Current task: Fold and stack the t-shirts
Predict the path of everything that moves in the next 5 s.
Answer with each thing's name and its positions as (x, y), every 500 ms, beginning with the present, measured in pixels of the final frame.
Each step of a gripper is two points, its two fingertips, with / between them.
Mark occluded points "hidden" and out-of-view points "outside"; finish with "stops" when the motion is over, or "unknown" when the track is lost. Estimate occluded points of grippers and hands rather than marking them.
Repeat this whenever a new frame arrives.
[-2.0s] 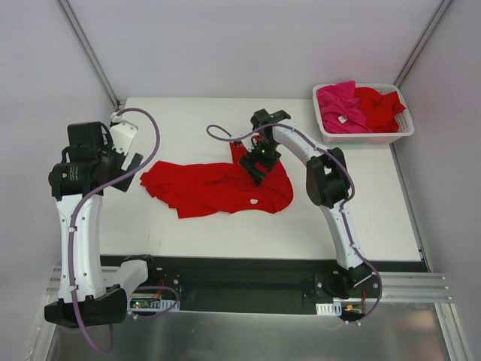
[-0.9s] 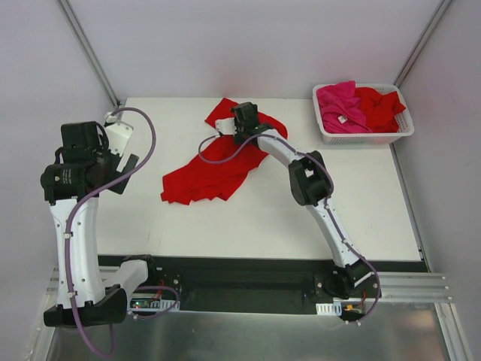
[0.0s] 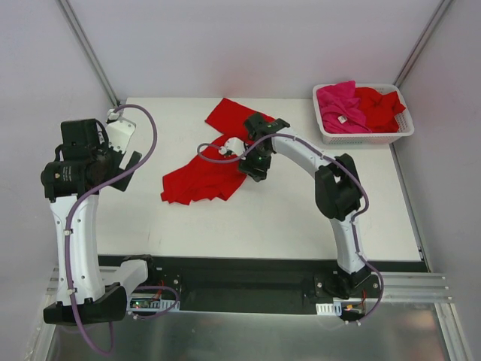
red t-shirt: (222, 159) (222, 159) (222, 159) (227, 161) (232, 163) (234, 163) (234, 163) (234, 163) (228, 162) (200, 159) (193, 160)
robot's left gripper: (90, 161)/(123, 176) (89, 163)/(122, 178) (89, 163)/(122, 178) (91, 163)/(124, 178) (124, 156)/(152, 172) (175, 178)/(192, 195) (209, 171)/(222, 184) (217, 182)/(219, 183) (203, 160)/(203, 160) (129, 87)/(147, 108) (152, 120)/(167, 143)
robot's right gripper: (257, 180)/(259, 167) (242, 175)/(243, 163) (244, 173)/(244, 173) (272, 160)/(272, 160) (284, 177)/(284, 159) (313, 172)/(319, 153) (325, 181)/(331, 161) (328, 184)/(336, 163) (327, 185)/(334, 164) (326, 185)/(333, 164) (319, 179)/(326, 158)

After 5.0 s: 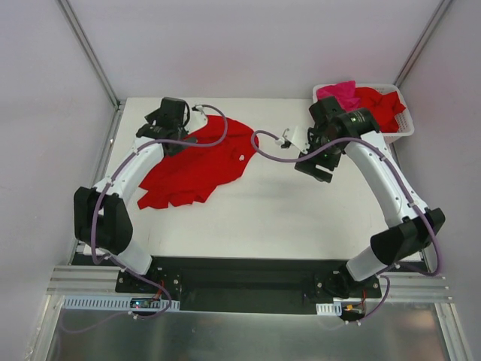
red t-shirt: (193, 160) (193, 160) (193, 160) (193, 160) (199, 166) (211, 176) (224, 186) (234, 194) stops
robot's left gripper: (152, 120)/(167, 144) (137, 156)/(159, 170) (119, 152)/(144, 161) (121, 154)/(147, 162) (122, 152)/(148, 161) (127, 142)/(152, 151) (142, 137)/(166, 149) (171, 150)/(192, 159) (177, 158)/(196, 168) (171, 167)/(190, 178) (175, 181)/(175, 181)
robot's right gripper: (319, 179)/(326, 158) (256, 171)/(260, 154) (235, 184)/(237, 173) (229, 181)/(232, 170) (240, 173)/(240, 173) (300, 190)/(298, 174) (286, 169)/(290, 150) (276, 156)/(281, 144) (267, 163)/(272, 147) (273, 158)/(273, 158) (274, 155)/(274, 155)

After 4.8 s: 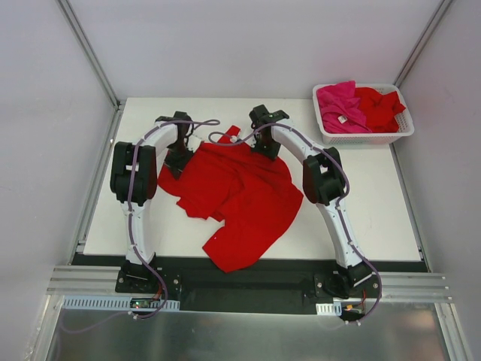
red t-shirt: (234, 194) (233, 195) (233, 195) (233, 195) (233, 195) (233, 195) (231, 195) (227, 197) (226, 196) (228, 190) (230, 183)
robot's left gripper: (177, 178)/(178, 179) (165, 177)/(172, 182) (162, 164)/(174, 172) (175, 165)/(185, 173) (174, 169)/(183, 176) (173, 173)/(180, 178) (171, 174)/(171, 174) (136, 180)/(137, 180) (135, 185)/(135, 186) (130, 176)/(131, 176) (129, 180)/(129, 180)
robot's right gripper: (274, 159)/(274, 159) (275, 149)/(275, 149) (276, 153)/(276, 153) (276, 153)/(276, 153) (277, 154)/(277, 154) (276, 156)/(276, 156) (276, 156)/(276, 156) (277, 147)/(277, 147) (276, 136)/(276, 136) (273, 114)/(273, 114) (269, 95)/(269, 95)

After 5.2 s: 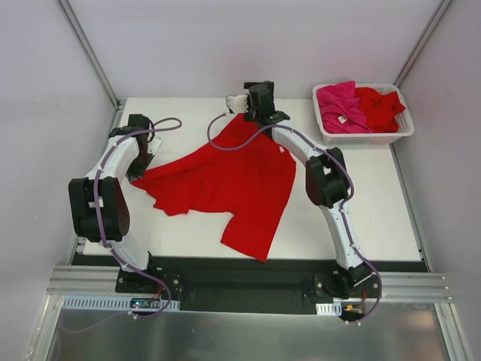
red t-shirt: (231, 183) (227, 183) (224, 184) (226, 185) (232, 189) (237, 192) (240, 193) (247, 195) (248, 194) (248, 194) (244, 197)
robot's left gripper: (129, 180)/(129, 180) (127, 178)/(128, 179) (130, 132)/(132, 133) (142, 128)/(144, 129) (153, 103)/(156, 105) (172, 106)/(174, 108) (207, 105)/(209, 108) (223, 143)/(224, 145) (195, 178)/(197, 180) (199, 192)/(200, 193) (191, 209)/(193, 210)
robot's right gripper: (267, 104)/(268, 82) (287, 129)/(295, 104) (273, 184)/(277, 164) (267, 197)/(269, 177) (292, 218)/(292, 201) (277, 189)/(279, 169) (274, 210)/(278, 193) (285, 216)/(288, 198) (301, 173)/(309, 150) (312, 165)/(320, 142) (327, 159)/(338, 136)

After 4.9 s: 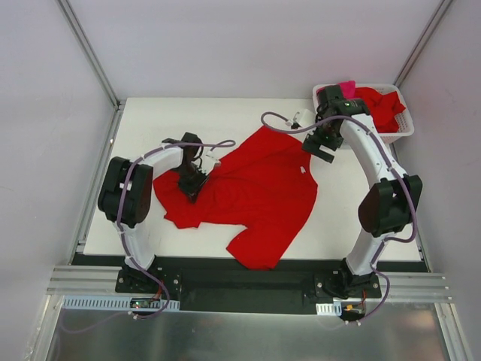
red t-shirt: (247, 195) (232, 204) stops
robot's left gripper: (193, 201)/(195, 203) (181, 223)/(183, 223) (193, 146)/(196, 149) (213, 147)/(228, 158) (213, 145)/(228, 156) (216, 145)/(230, 155) (206, 139)/(221, 148) (210, 140)/(225, 150) (216, 143)/(229, 154) (213, 137)/(227, 148) (213, 140)/(226, 151)
robot's right gripper: (326, 160)/(337, 137) (326, 151)/(337, 128) (322, 155)/(331, 132) (328, 166)/(336, 142) (329, 170)/(337, 145) (324, 171)/(332, 147) (322, 173)/(328, 149) stops

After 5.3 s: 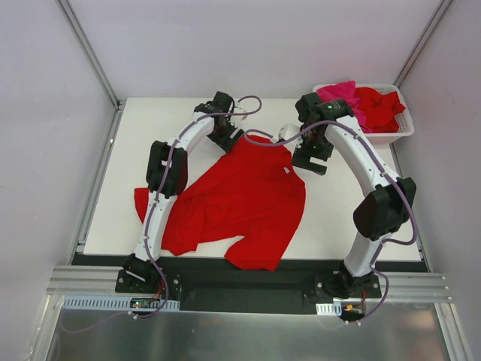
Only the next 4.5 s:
red t-shirt: (232, 205) (232, 205) (232, 205) (232, 205) (232, 205) (232, 205) (230, 203) (228, 201) (225, 199) (221, 198)
robot's left gripper: (216, 141)/(229, 152) (216, 141)/(229, 153) (219, 142)/(232, 155) (219, 141)/(232, 154) (226, 145)/(238, 158) (227, 150)/(238, 161) (232, 156)/(233, 157) (221, 150)/(221, 150) (206, 137)/(206, 137) (207, 134)/(207, 134)

